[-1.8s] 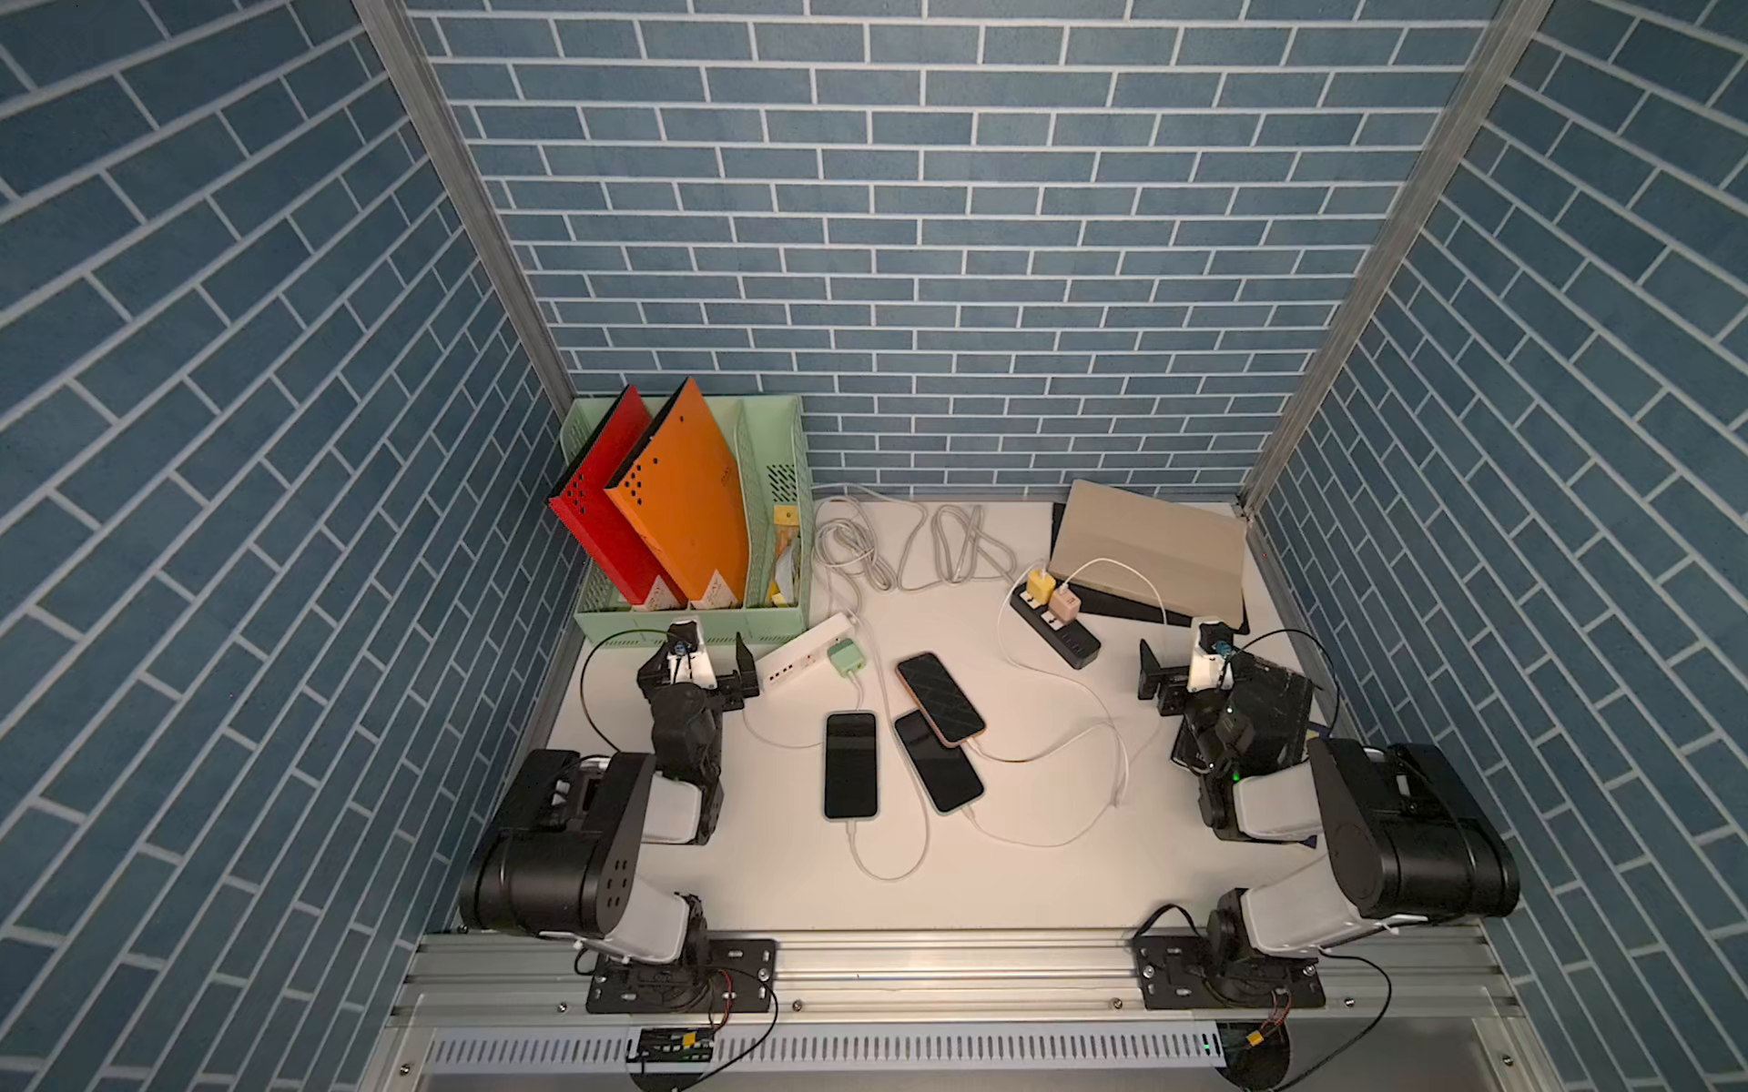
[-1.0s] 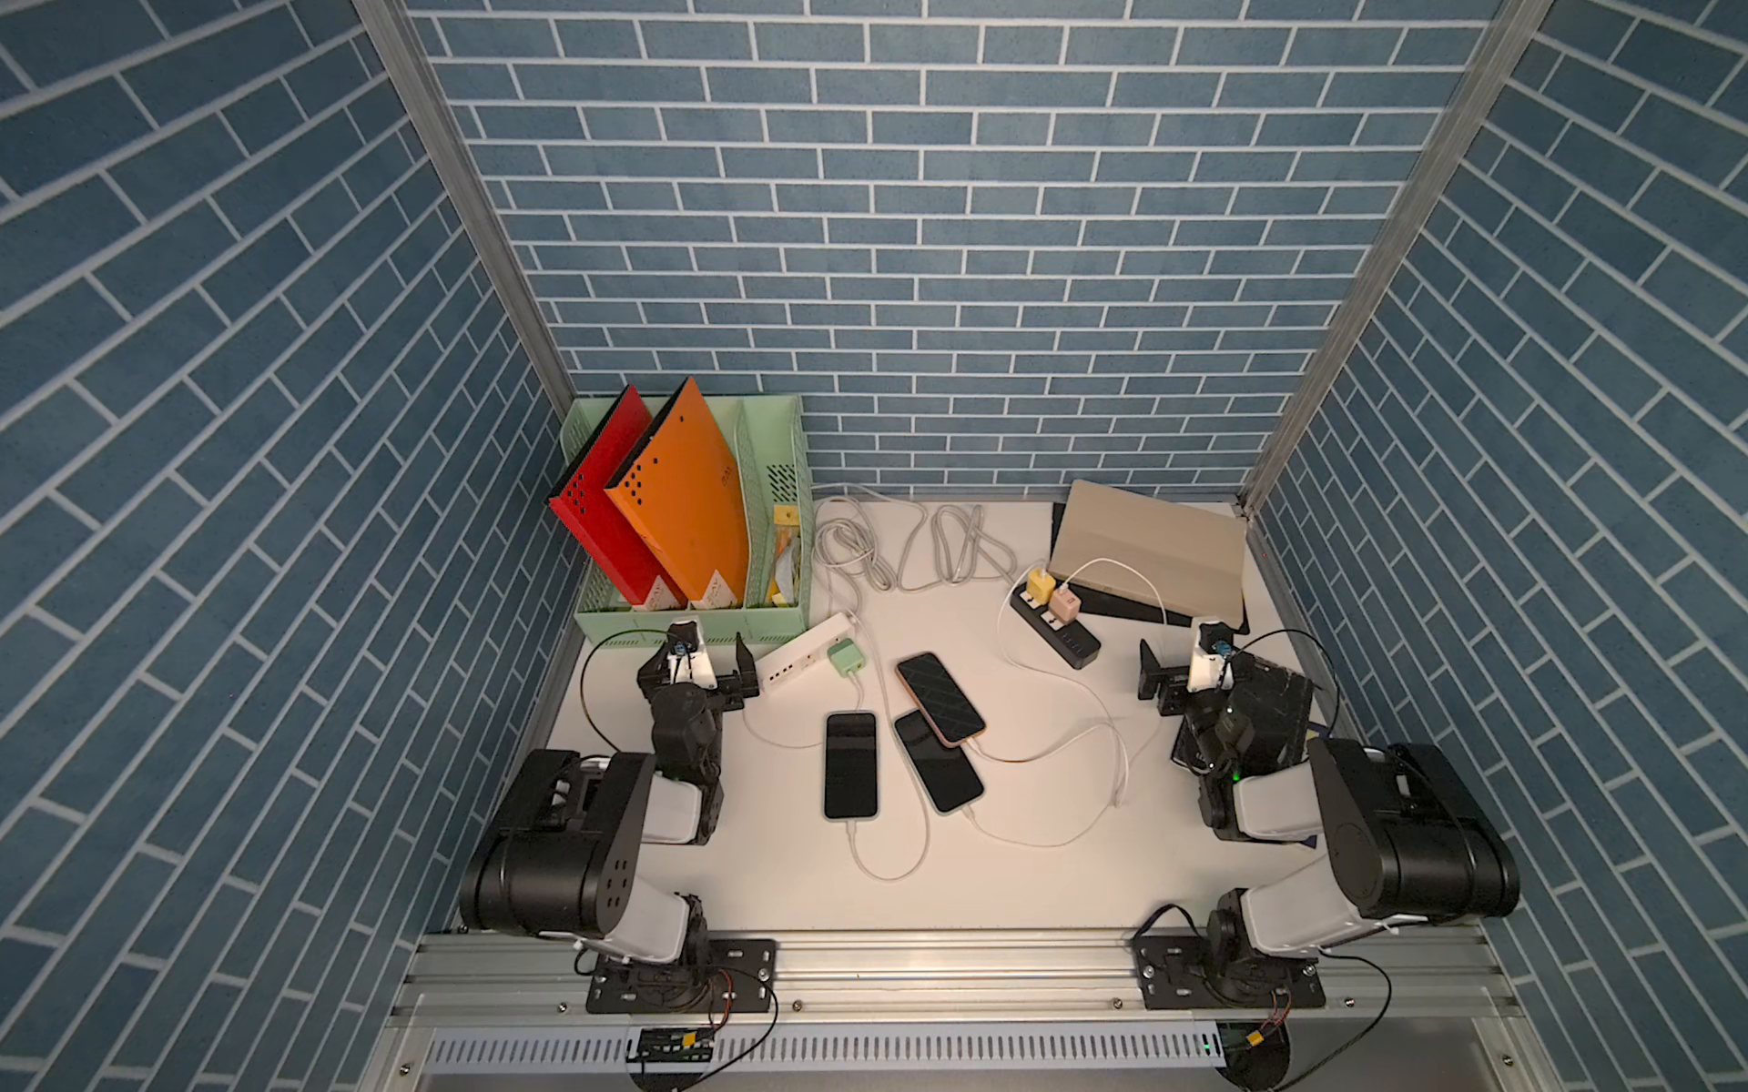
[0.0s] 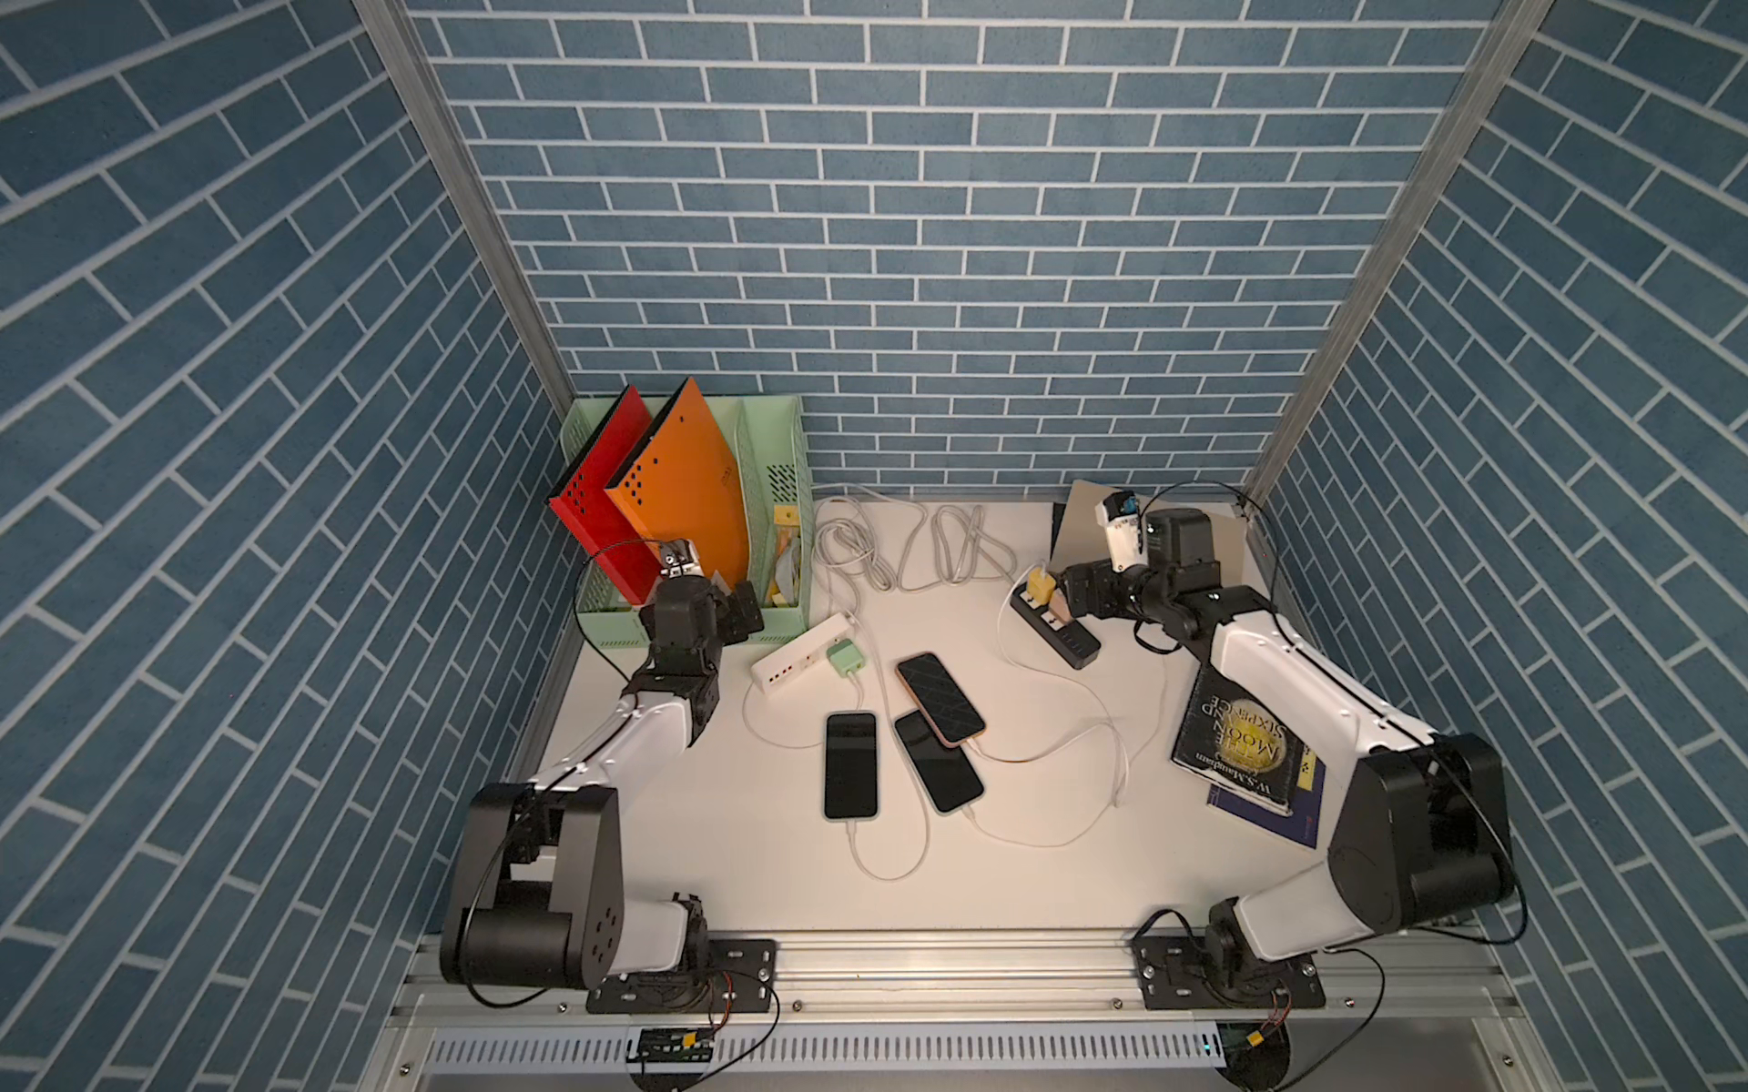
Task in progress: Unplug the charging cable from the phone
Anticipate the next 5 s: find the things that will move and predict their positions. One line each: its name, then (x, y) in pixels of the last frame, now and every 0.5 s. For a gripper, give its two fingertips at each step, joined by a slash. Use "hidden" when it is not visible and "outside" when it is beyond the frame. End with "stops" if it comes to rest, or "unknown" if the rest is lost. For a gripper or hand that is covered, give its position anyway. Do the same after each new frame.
phone in pink case: (940, 696) (940, 696) (940, 696) (941, 696) (944, 694) (945, 691) (947, 638) (936, 602) stops
robot's left gripper: (676, 601)/(743, 585) (692, 596)/(759, 581) (693, 605)/(760, 588) (693, 605)/(760, 588) (693, 605)/(759, 588) (691, 609)/(758, 591) (714, 582)/(777, 565) (765, 571)/(814, 558) (873, 572)/(907, 582) (905, 587)/(937, 598) (924, 598)/(953, 613)
robot's right gripper: (1058, 580)/(1118, 567) (955, 651)/(1006, 630) (912, 688)/(959, 664) (908, 695)/(954, 671) (910, 696)/(952, 672) (912, 693)/(950, 670) (919, 632)/(953, 627) (915, 578)/(933, 589) (921, 557)/(929, 569) (919, 561)/(919, 566) (911, 576)/(904, 574)

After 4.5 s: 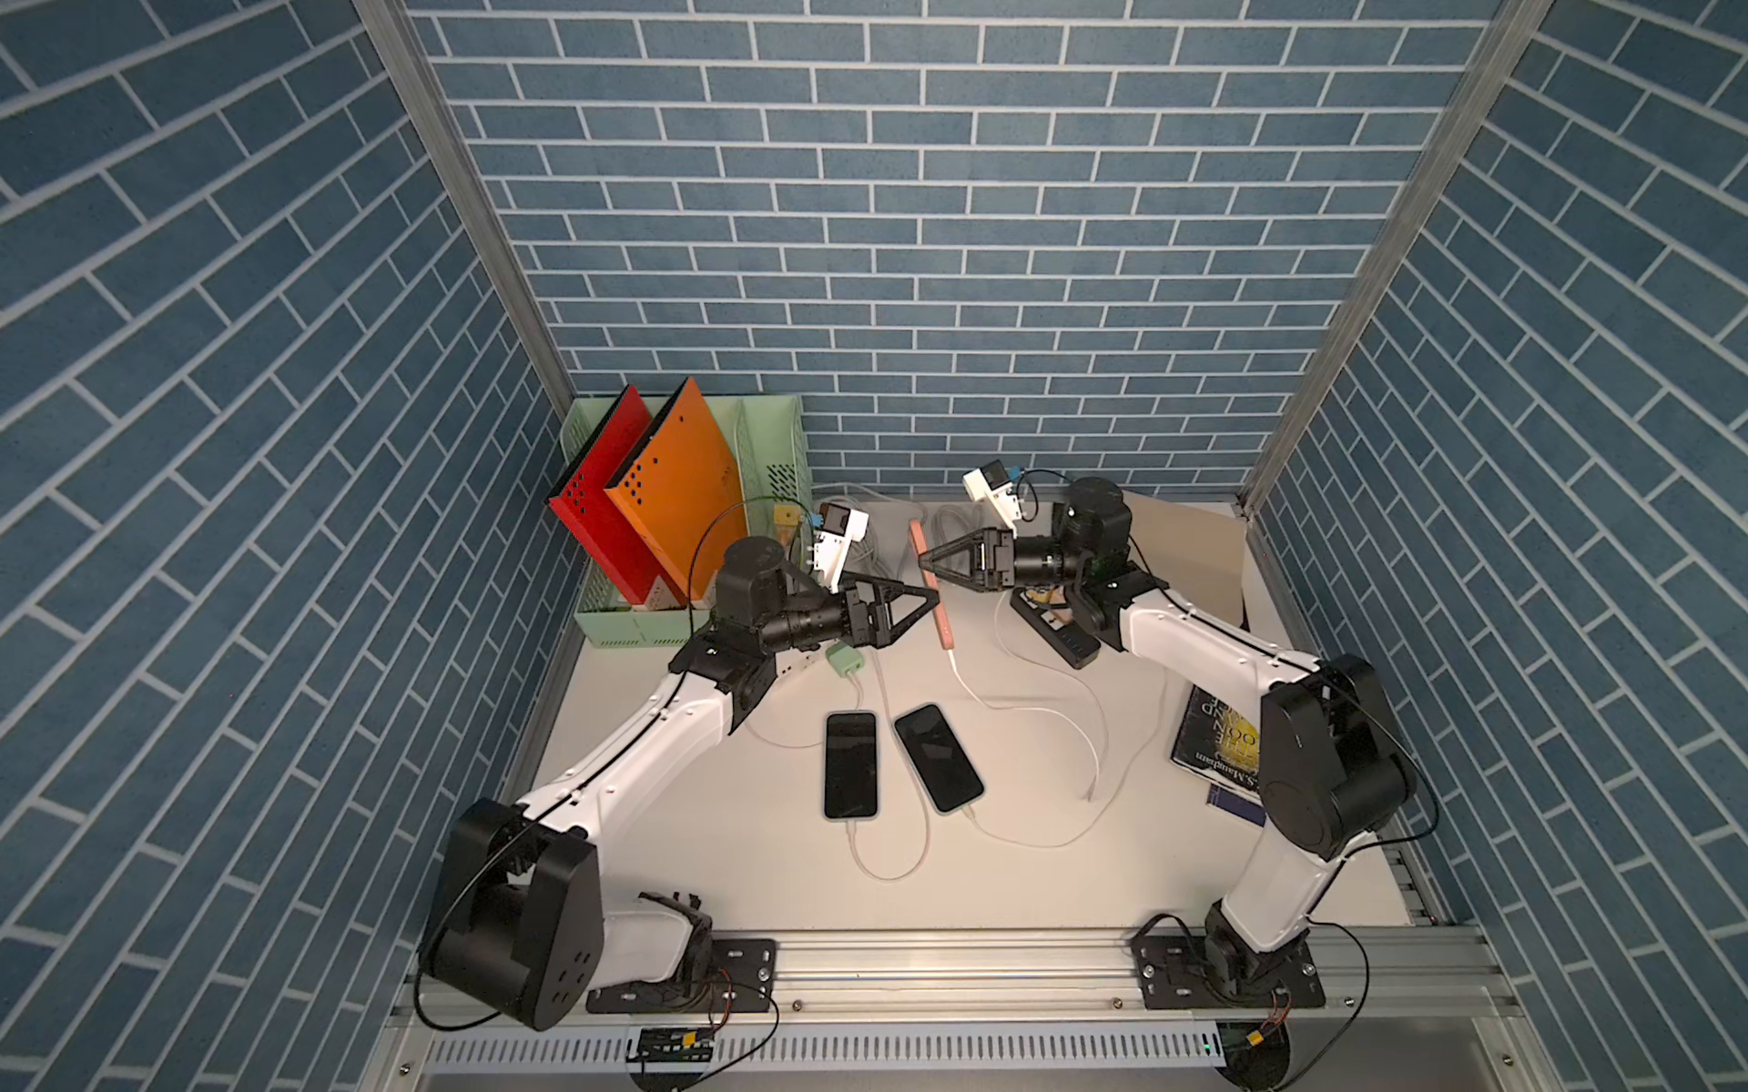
phone in pink case: (931, 587) (929, 591) (927, 595) (925, 599) (921, 593) (914, 565) (909, 553) (909, 548) stops
robot's left gripper: (905, 587)/(937, 598) (924, 598)/(953, 613) (931, 601)/(954, 618) (933, 604)/(954, 621) (923, 605)/(949, 628) (914, 559)/(941, 585) (912, 555)/(940, 578) (913, 549)/(941, 571) stops
robot's right gripper: (919, 561)/(919, 566) (911, 576)/(904, 574) (913, 574)/(902, 564) (916, 579)/(903, 563) (956, 587)/(938, 562) (963, 623)/(961, 591) (938, 637)/(956, 599) (926, 649)/(935, 629) (928, 642)/(929, 640) (933, 669)/(934, 667) (957, 670)/(958, 669)

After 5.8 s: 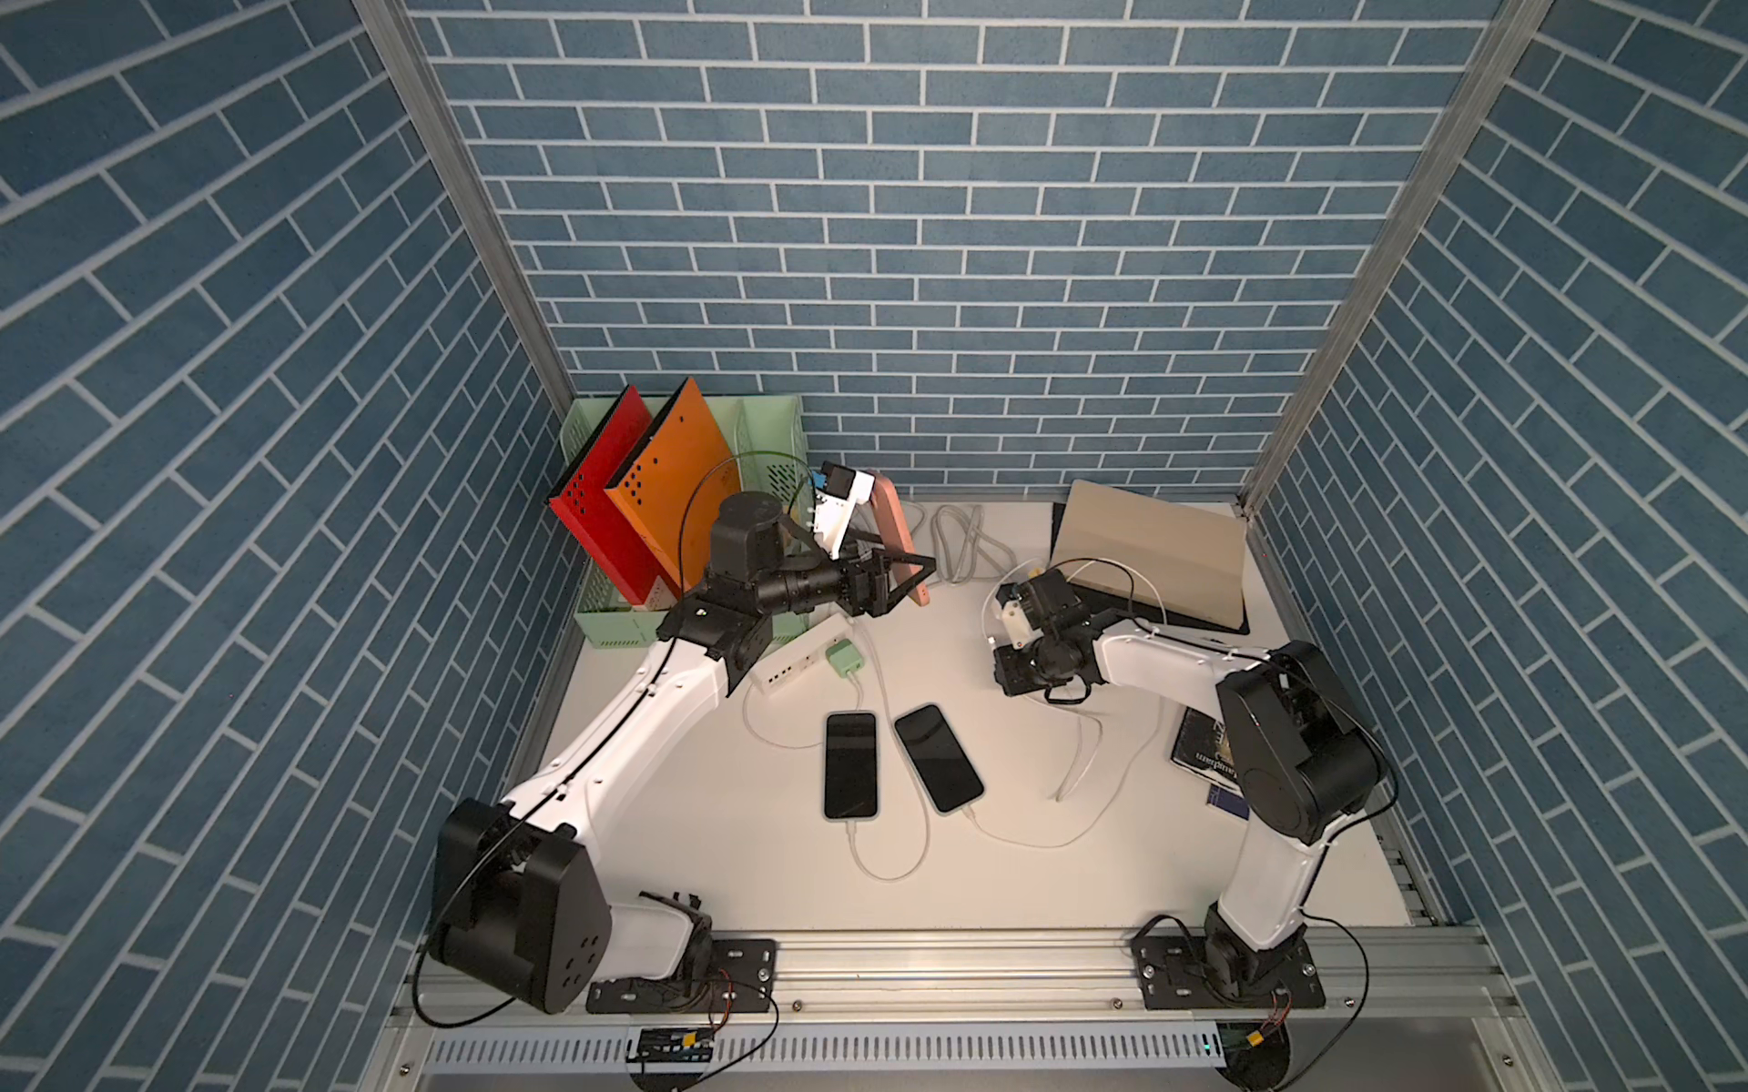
phone in pink case: (901, 541) (901, 543) (904, 559) (911, 578) (918, 590) (920, 592) (920, 592) (920, 594) (926, 598) (942, 617) (960, 650)
robot's left gripper: (902, 545)/(933, 564) (902, 547)/(933, 566) (906, 560)/(933, 581) (918, 580)/(941, 607) (927, 589)/(949, 619) (929, 590)/(950, 620) (927, 592)/(950, 620) (929, 592)/(952, 621) (911, 583)/(946, 622) (840, 558)/(893, 586) (800, 548)/(862, 563)
robot's right gripper: (997, 677)/(1007, 675) (963, 624)/(994, 618) (955, 579)/(956, 567) (952, 559)/(925, 532) (937, 562)/(908, 537) (926, 572)/(895, 545) (922, 575)/(891, 548) (919, 572)/(894, 550) (921, 574)/(896, 554) (936, 580)/(923, 572) (925, 632)/(958, 623)

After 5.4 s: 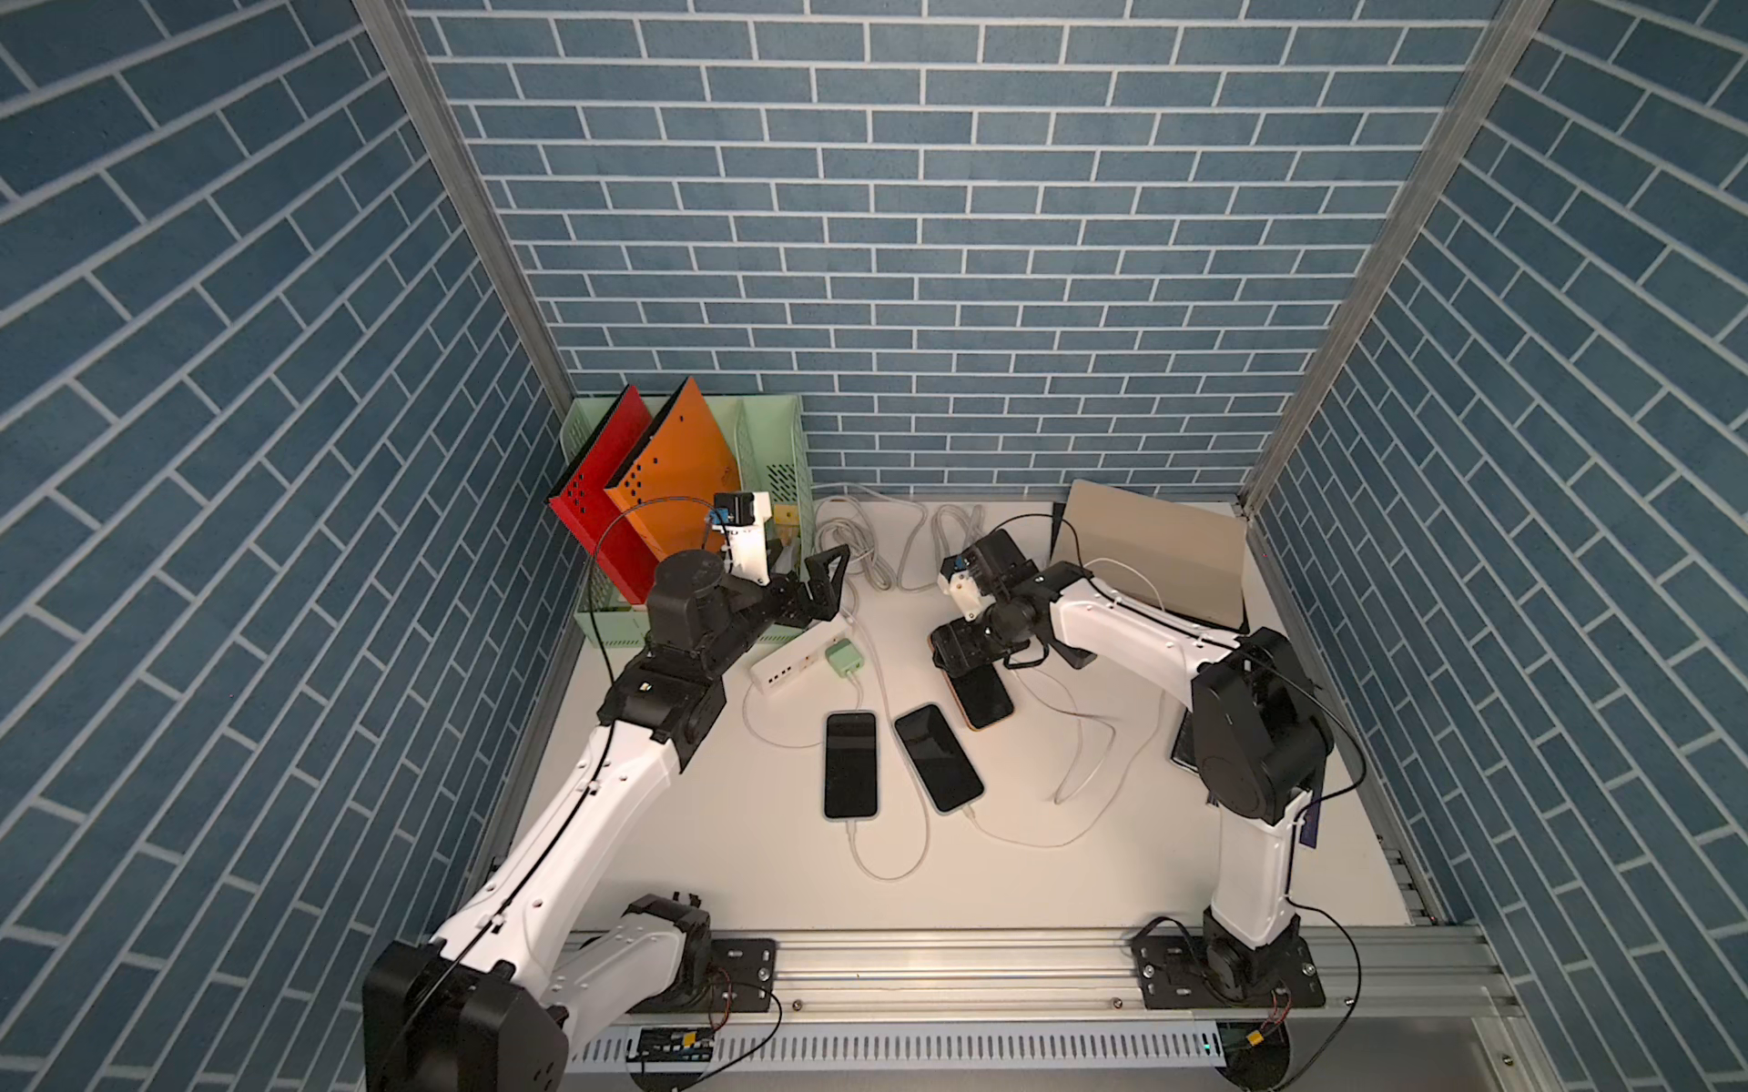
phone in pale case: (937, 759) (937, 759) (937, 759) (937, 759) (937, 759) (937, 759) (937, 759) (939, 757) (938, 753) (938, 717) (939, 661)
robot's left gripper: (783, 544)/(847, 551) (762, 550)/(829, 548) (751, 550)/(818, 544) (734, 558)/(799, 545) (724, 560)/(788, 542) (724, 560)/(787, 541) (723, 561)/(787, 542) (723, 564)/(786, 545) (718, 563)/(780, 543) (730, 563)/(792, 548) (812, 580)/(858, 579)
robot's right gripper: (938, 662)/(980, 645) (957, 686)/(1000, 668) (959, 687)/(1001, 669) (950, 689)/(999, 666) (928, 732)/(973, 704) (907, 759)/(957, 725) (909, 767)/(955, 735) (912, 763)/(957, 733) (910, 753)/(954, 725) (914, 721)/(959, 698) (922, 644)/(958, 635)

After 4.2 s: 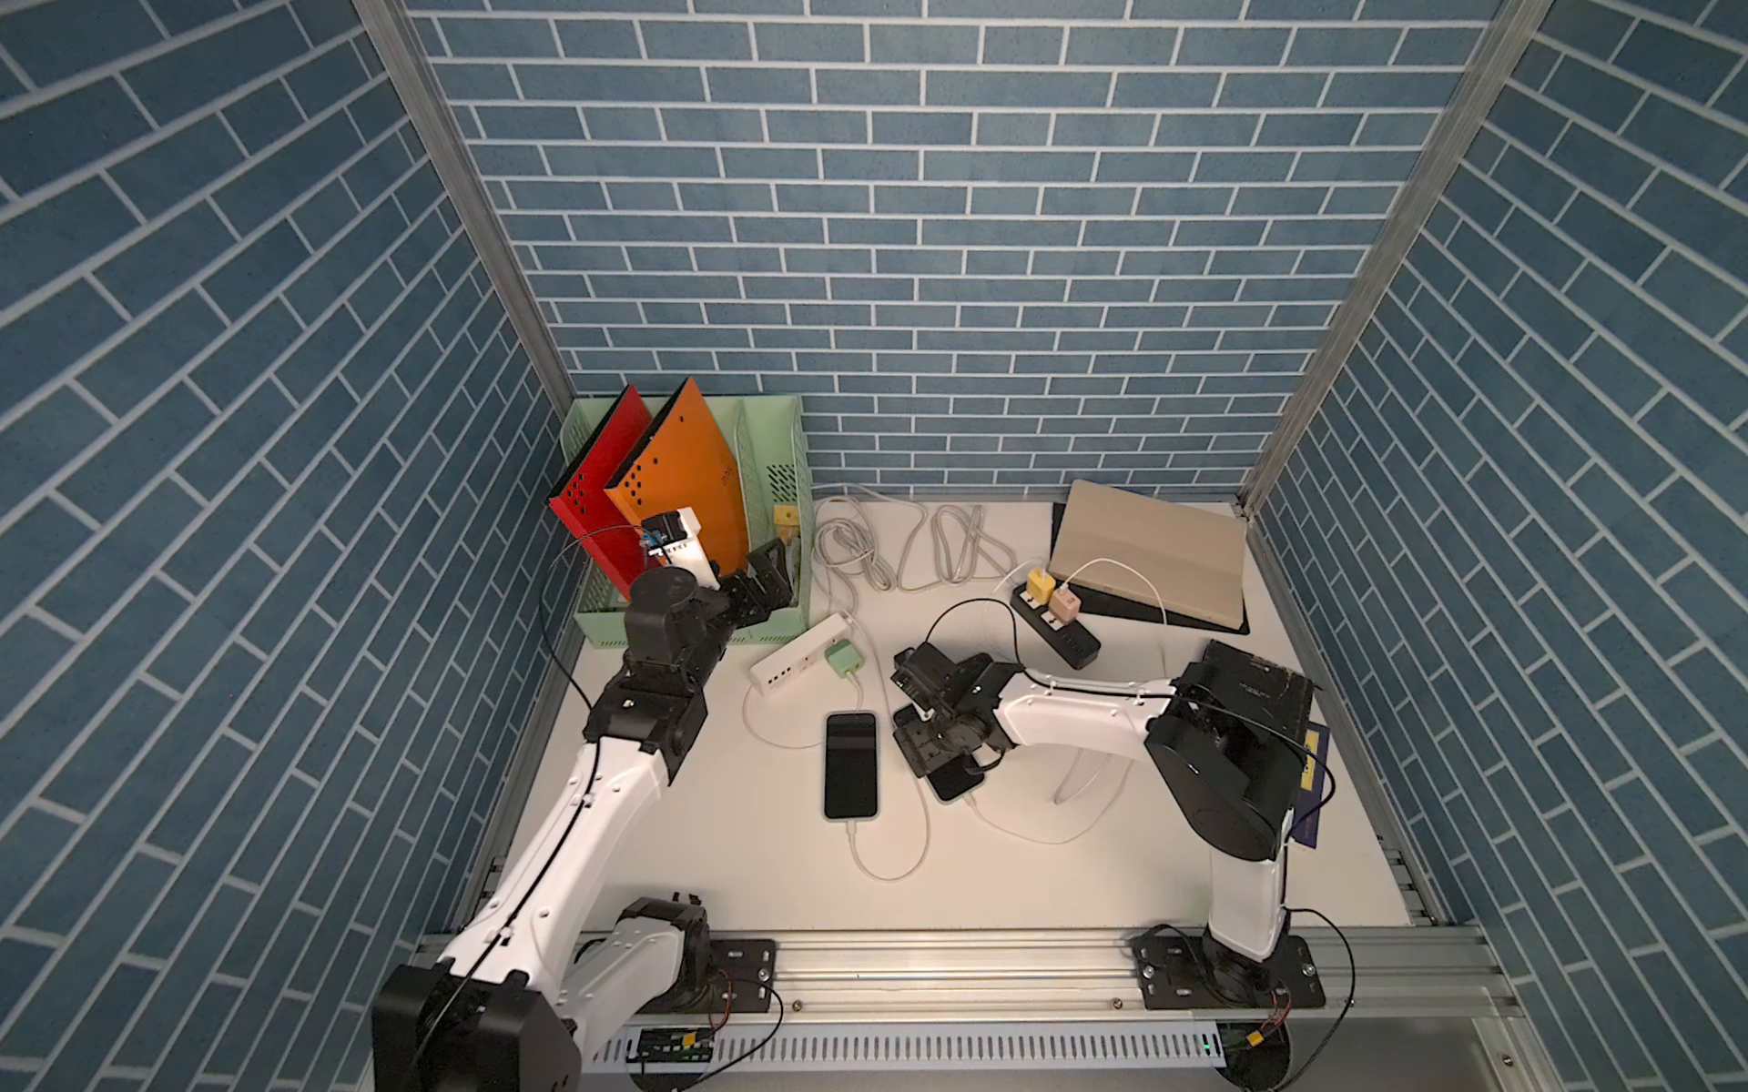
phone in pale case: (937, 751) (938, 695) (939, 639) (947, 607) (959, 612) (969, 613) (965, 605) (963, 603) (961, 603) (955, 600) (936, 582)
white charging cable of pale phone: (1123, 756) (1113, 745) (1103, 734) (1095, 729) (1096, 729) (1097, 732) (1093, 732) (1091, 732) (1090, 732) (1087, 731) (1076, 726)
robot's left gripper: (718, 563)/(781, 543) (758, 566)/(817, 557) (842, 589)/(882, 595) (912, 621)/(944, 639) (957, 631)/(981, 663) (971, 630)/(990, 669) (964, 622)/(988, 660) (966, 624)/(986, 656) (965, 623)/(985, 655) (955, 617)/(980, 650) (923, 597)/(956, 624)
robot's right gripper: (910, 751)/(954, 724) (917, 681)/(961, 665) (921, 625)/(947, 620) (940, 597)/(942, 587) (956, 609)/(942, 591) (973, 611)/(950, 585) (965, 601)/(951, 578) (961, 600)/(949, 577) (962, 601)/(949, 576) (969, 604)/(952, 573) (976, 625)/(975, 594)

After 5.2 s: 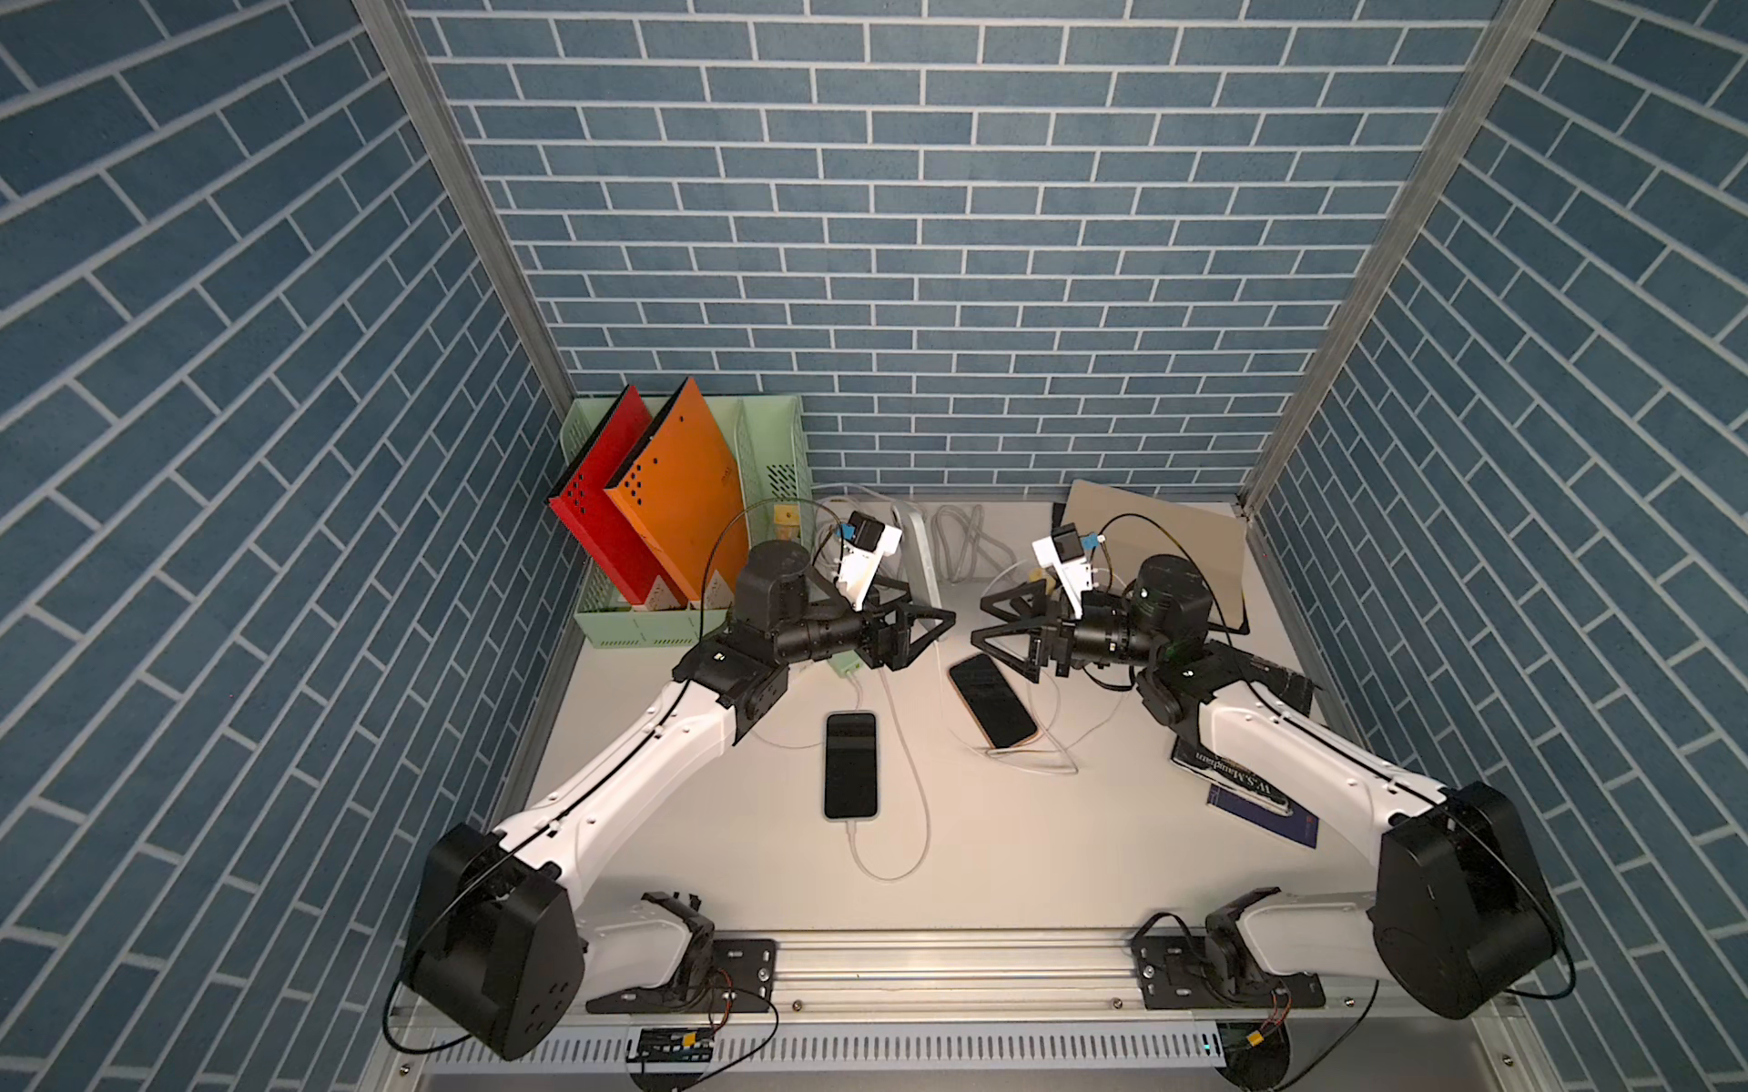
robot's right gripper: (972, 637)/(980, 605) (941, 668)/(948, 651) (931, 670)/(932, 668) (930, 673)/(931, 672) (931, 691)/(937, 676) (938, 640)/(951, 614) (961, 617)/(956, 589) (951, 606)/(934, 572) (932, 610)/(912, 575) stops

